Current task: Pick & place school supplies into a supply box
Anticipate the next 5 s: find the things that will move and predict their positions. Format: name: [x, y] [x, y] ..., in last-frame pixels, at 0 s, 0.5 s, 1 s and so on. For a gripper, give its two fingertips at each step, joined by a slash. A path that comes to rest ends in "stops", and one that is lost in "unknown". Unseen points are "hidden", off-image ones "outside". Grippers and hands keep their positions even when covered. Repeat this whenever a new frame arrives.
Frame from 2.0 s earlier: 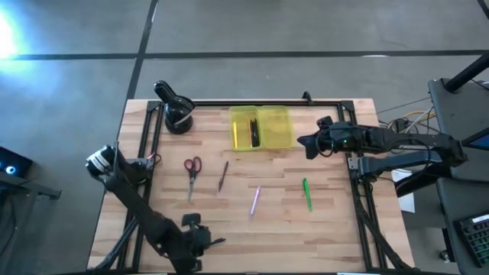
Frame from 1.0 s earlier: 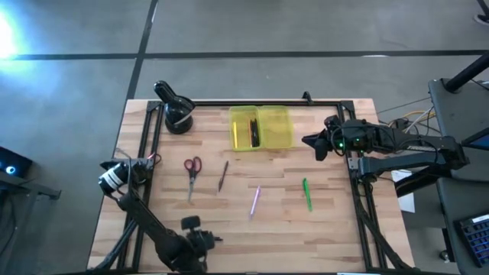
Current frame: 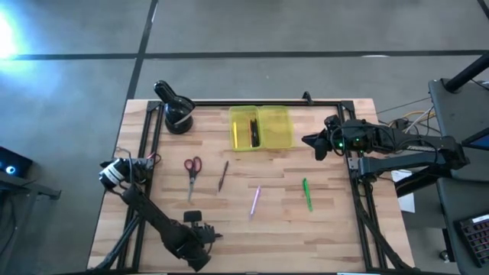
black pen: [209, 237] [210, 219] [223, 190] [235, 176] [241, 181] [244, 180] [250, 168] [252, 160] [253, 155] stops
robot's left gripper: [200, 238]/[200, 238] [202, 221]/[202, 222] [221, 191]/[221, 191] [233, 177]/[233, 177] [241, 184]/[242, 184] [243, 181]/[243, 181] [249, 171]/[250, 171] [254, 158]/[254, 158] [255, 156]/[255, 156] [255, 154]/[255, 154] [252, 148]/[254, 148]
robot's right gripper: [302, 139]/[303, 138] [301, 139]/[303, 138] [301, 140]/[302, 139] [298, 140]/[298, 137] [288, 149]/[288, 145] [278, 160]/[275, 152] [270, 162]/[265, 153] [263, 158]/[258, 151] [256, 148]/[253, 143] [256, 146]/[256, 145] [258, 146]/[257, 145]

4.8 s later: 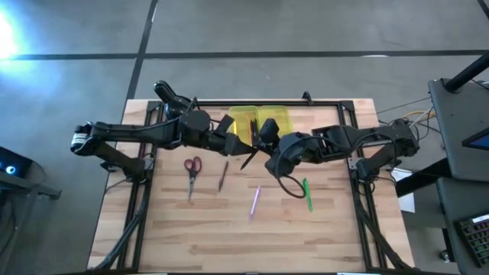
black pen: [254, 153] [259, 153] [257, 145] [245, 136] [251, 123] [256, 116] [254, 122] [250, 127] [253, 130] stops
robot's left gripper: [255, 150]/[256, 150] [229, 127]/[233, 129] [193, 121]/[199, 128] [195, 125]/[200, 132] [199, 129]/[204, 136] [208, 136]/[213, 144] [216, 142]/[222, 149] [207, 127]/[214, 133] [205, 128]/[211, 134] [203, 120]/[211, 126] [207, 111]/[214, 117]
robot's right gripper: [257, 146]/[256, 145] [263, 150]/[262, 148] [263, 146]/[263, 144] [246, 148]/[246, 146] [251, 131]/[252, 130] [259, 125]/[260, 125] [251, 129]/[252, 129] [248, 130]/[249, 130] [252, 126]/[253, 126] [252, 132]/[253, 132] [252, 131]/[254, 131]

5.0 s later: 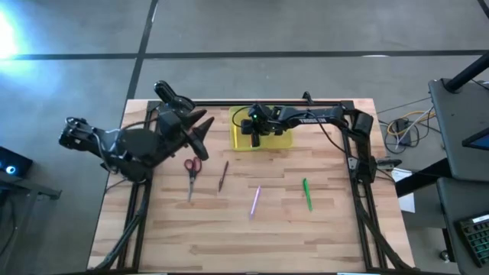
robot's left gripper: [207, 111]/[214, 117] [206, 108]/[212, 113] [219, 126]/[223, 133] [213, 134]/[218, 140] [216, 154]/[221, 159] [213, 166]/[219, 169] [215, 172]/[221, 173] [217, 176]/[223, 178] [218, 180]/[224, 182] [222, 180]/[222, 181] [224, 172]/[224, 172]
robot's right gripper: [252, 131]/[254, 131] [253, 132]/[256, 133] [255, 122]/[258, 122] [262, 119]/[264, 118] [276, 134]/[278, 131] [279, 136]/[281, 133] [281, 136]/[283, 134] [284, 137]/[286, 135] stops

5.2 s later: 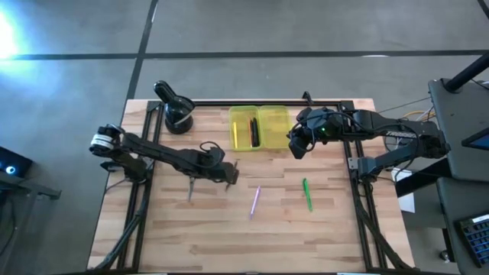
robot's left gripper: [225, 170]/[225, 170] [229, 177]/[230, 177] [229, 180]/[233, 181] [231, 180]/[235, 181] [228, 181]/[232, 182] [231, 181]/[235, 182] [231, 183]/[235, 184] [230, 183]/[234, 184] [231, 184]/[232, 184] [230, 182]/[230, 182] [229, 176]/[230, 176]

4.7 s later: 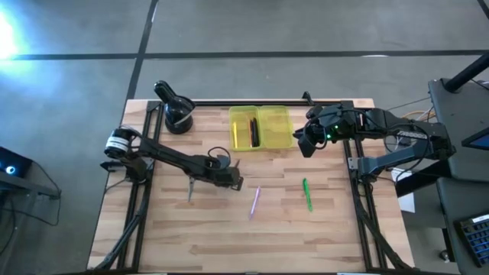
gray-brown pen: [232, 174] [234, 165] [237, 153] [239, 140] [244, 132] [247, 128] hidden hidden hidden [240, 135] [240, 135]
robot's left gripper: [228, 180]/[229, 180] [230, 172]/[230, 172] [236, 159]/[236, 159] [239, 146]/[239, 146] [239, 141]/[239, 141] [245, 134]/[245, 134] [239, 138]/[240, 138] [238, 138]/[239, 138] [238, 144]/[239, 144] [237, 142]/[239, 142] [237, 130]/[239, 130]
robot's right gripper: [293, 135]/[295, 133] [293, 135]/[295, 133] [293, 134]/[295, 132] [294, 134]/[296, 133] [300, 132]/[302, 130] [307, 132]/[308, 129] [310, 131]/[312, 128] stops

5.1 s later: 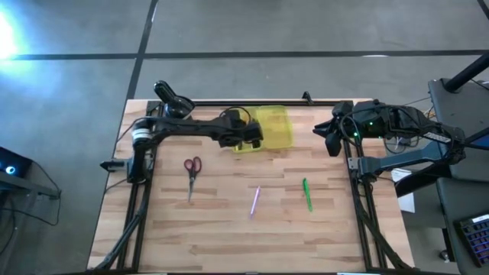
green pen: [307, 195] [307, 195] [307, 195] [307, 195] [307, 195] [307, 195] [306, 194] [300, 193] [294, 191] [286, 188] [269, 176]
robot's left gripper: [237, 126]/[239, 125] [236, 119]/[239, 120] [229, 134]/[230, 136] [209, 142]/[211, 144] [209, 163]/[210, 165] [202, 176]/[203, 178] [203, 177]/[205, 179] [204, 177]/[205, 179] [204, 175]/[206, 177] [206, 172]/[207, 174] [216, 172]/[218, 173]
robot's right gripper: [313, 131]/[314, 128] [306, 134]/[308, 131] [301, 142]/[304, 140] [315, 156]/[319, 154] [306, 178]/[313, 176] [306, 183]/[312, 182] [304, 186]/[309, 184] [304, 188]/[308, 186] [299, 186]/[300, 186] [280, 183]/[282, 182] [263, 170]/[263, 170]

